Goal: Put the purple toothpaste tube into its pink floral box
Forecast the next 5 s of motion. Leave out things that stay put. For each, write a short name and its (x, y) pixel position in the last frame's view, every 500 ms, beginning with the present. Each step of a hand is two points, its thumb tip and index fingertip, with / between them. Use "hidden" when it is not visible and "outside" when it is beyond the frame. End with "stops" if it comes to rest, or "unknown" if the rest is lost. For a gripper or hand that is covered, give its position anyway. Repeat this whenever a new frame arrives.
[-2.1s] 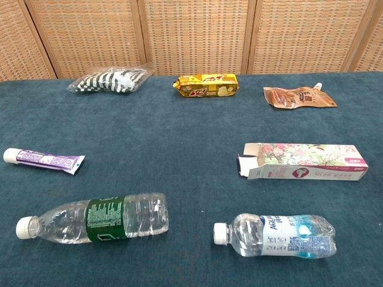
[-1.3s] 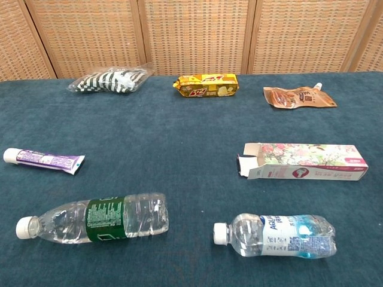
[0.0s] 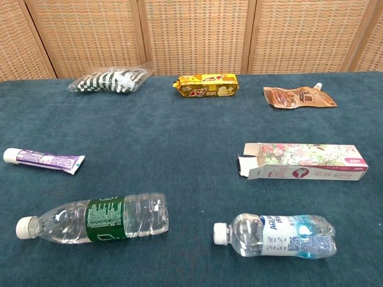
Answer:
purple toothpaste tube: (44, 160) (44, 160) (44, 160) (44, 160) (51, 151) (49, 118) (37, 93) (32, 93) (33, 101) (38, 101) (48, 87)
pink floral box: (306, 161) (306, 161) (306, 161) (306, 161) (306, 161) (306, 161) (306, 161) (306, 161) (306, 162) (307, 164) (275, 156)
left robot hand: outside (0, 153)/(17, 127) (8, 162)/(31, 138) (19, 171)/(41, 149) (39, 160)/(42, 144) (36, 126)/(38, 109) (23, 103)/(22, 84) (18, 102)/(17, 83) (17, 109)/(17, 91) (22, 108)/(22, 89) (30, 94)/(28, 74)
right robot hand: outside outside outside outside outside outside (370, 162)/(339, 93) (322, 180)/(288, 116) (307, 179)/(281, 127) (320, 180)/(307, 146) (293, 175)/(284, 141)

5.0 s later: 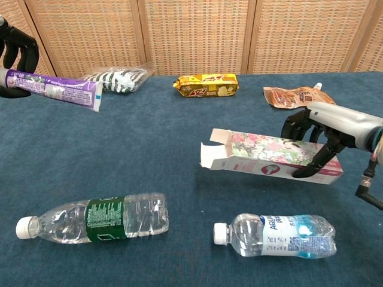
purple toothpaste tube: (48, 87) (67, 63) (84, 58) (68, 57) (68, 51) (92, 62) (104, 66) (117, 71) (128, 73) (147, 59) (159, 39)
pink floral box: (275, 156) (233, 150) (211, 127) (238, 114) (239, 107) (232, 108) (227, 110) (224, 108) (220, 105) (220, 93) (227, 76)
left robot hand: (30, 94)/(28, 74) (53, 73)/(50, 50) (68, 66)/(66, 41) (51, 64)/(52, 40) (55, 58)/(56, 35) (75, 68)/(76, 47) (87, 73)/(87, 51) (99, 77)/(99, 55) (110, 79)/(110, 57) (129, 66)/(128, 42) (141, 45)/(142, 21)
right robot hand: (293, 175)/(284, 141) (254, 172)/(246, 134) (229, 148)/(226, 112) (254, 134)/(253, 100) (257, 128)/(255, 93) (250, 130)/(247, 94) (247, 132)/(244, 95) (243, 130)/(240, 93) (240, 127)/(238, 90) (240, 117)/(242, 80) (245, 95)/(251, 63)

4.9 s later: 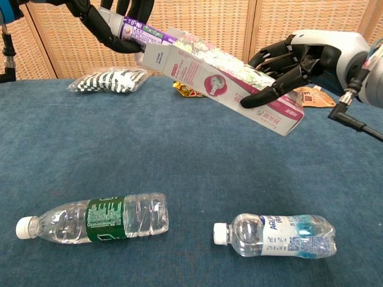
purple toothpaste tube: (157, 42) (165, 26) hidden hidden hidden hidden hidden hidden hidden hidden hidden
pink floral box: (224, 81) (236, 54) (259, 13) (263, 10) (294, 7) (353, 3) (338, 11) (338, 89) (373, 137) (380, 160) (379, 179)
left robot hand: (140, 48)/(141, 25) (143, 33)/(145, 5) (143, 14)/(151, 1) outside outside outside outside (51, 46)/(68, 0) (32, 81)/(52, 1) (22, 92)/(42, 4) (15, 95)/(34, 7)
right robot hand: (242, 103)/(248, 68) (257, 63)/(263, 44) (284, 18)/(276, 13) (296, 19)/(281, 15) (322, 4)/(293, 5) (382, 0)/(341, 0) (360, 4)/(332, 0) (358, 104)/(356, 78) (382, 156)/(382, 125) (382, 180)/(382, 149) (382, 202)/(382, 170)

